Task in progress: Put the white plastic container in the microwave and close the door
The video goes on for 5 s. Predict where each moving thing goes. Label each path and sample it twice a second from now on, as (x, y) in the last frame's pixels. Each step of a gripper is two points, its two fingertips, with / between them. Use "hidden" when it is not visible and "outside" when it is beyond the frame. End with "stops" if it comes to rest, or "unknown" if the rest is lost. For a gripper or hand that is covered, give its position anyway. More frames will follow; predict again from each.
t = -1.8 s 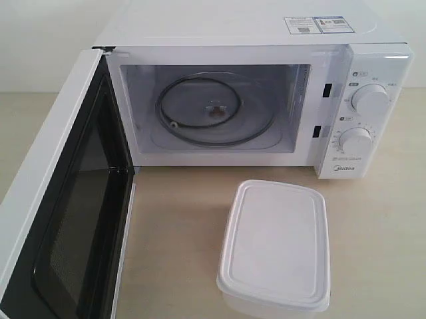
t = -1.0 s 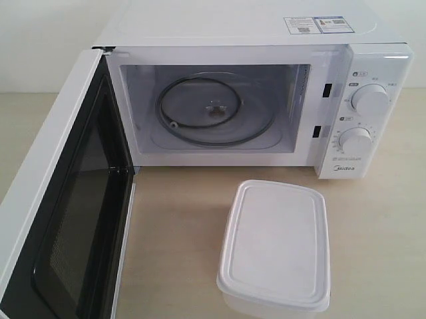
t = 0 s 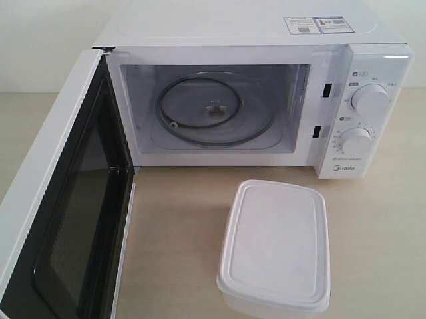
robot's right gripper: outside outside outside outside outside outside outside outside outside (414, 175)/(414, 175) (353, 235)/(353, 235)

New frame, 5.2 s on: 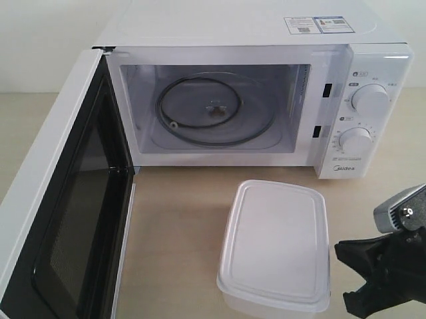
white plastic container: (275, 249) (247, 244) (232, 241) (226, 239) stops
robot's right gripper: (340, 250)/(340, 250) (310, 244)/(310, 244) (285, 238)/(285, 238) (312, 243)/(312, 243) (311, 250)/(311, 250) (338, 221)/(338, 221) (294, 245)/(302, 253) (269, 230)/(283, 243) (263, 237)/(278, 251) (259, 236)/(274, 251) (259, 231)/(274, 247)

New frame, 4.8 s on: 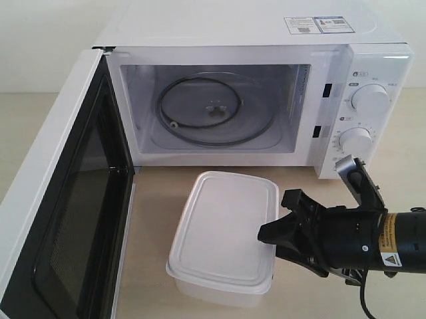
white plastic container: (224, 239) (224, 239) (222, 233) (211, 204) (201, 175) (212, 136) (202, 114) (208, 108) (213, 102) (218, 103) (220, 105)
robot's right gripper: (259, 232)/(273, 248) (269, 240)/(273, 244) (268, 239)/(272, 243) (262, 219)/(266, 223) (241, 189)/(244, 193) (239, 152)/(241, 158) (216, 128)/(218, 134) (246, 116)/(247, 121) (226, 103)/(227, 108) (231, 96)/(237, 114) (214, 123)/(227, 143)

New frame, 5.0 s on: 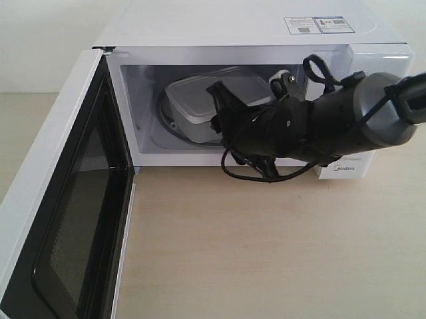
robot's right gripper: (214, 123)/(227, 143) (204, 145)/(204, 145) (206, 138)/(206, 138) (214, 133)/(215, 133) (195, 126)/(195, 126) (199, 122)/(199, 122) (251, 153)/(251, 153) (395, 168)/(395, 168) outside outside outside

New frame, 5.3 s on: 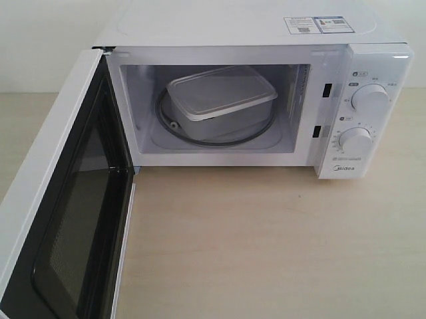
microwave door: (69, 203) (69, 203) (69, 203) (69, 203) (69, 203) (69, 203) (109, 198) (150, 193) (185, 185) (202, 168) (219, 151)
robot's left gripper: outside outside outside outside (2, 180)/(4, 181) (12, 182)/(14, 182) (46, 176)/(48, 177) (122, 178)/(124, 179) (155, 154)/(158, 155) (169, 128)/(171, 129) (177, 114)/(179, 115)
robot's right gripper: outside outside outside outside outside outside outside outside outside (413, 97)/(413, 97) outside

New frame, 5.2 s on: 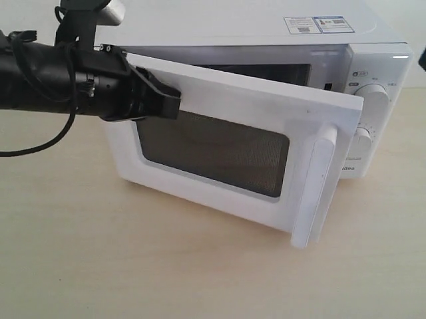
microwave door: (226, 144) (223, 137) (220, 129) (217, 122) (217, 122) (217, 122) (217, 121) (217, 120) stops
robot's left gripper: (179, 96)/(181, 97) (192, 93)/(194, 94) (191, 92)/(194, 93) (176, 99)/(178, 99) (62, 140)/(65, 141) outside/(3, 180) stops
robot's right gripper: (422, 48)/(422, 48) (297, 87)/(297, 87) (282, 91)/(282, 91) (298, 88)/(298, 88) (297, 86)/(297, 86) (289, 88)/(289, 88) (294, 82)/(294, 82) (295, 86)/(295, 86) (298, 79)/(298, 79) (296, 73)/(296, 73) (299, 82)/(299, 82)

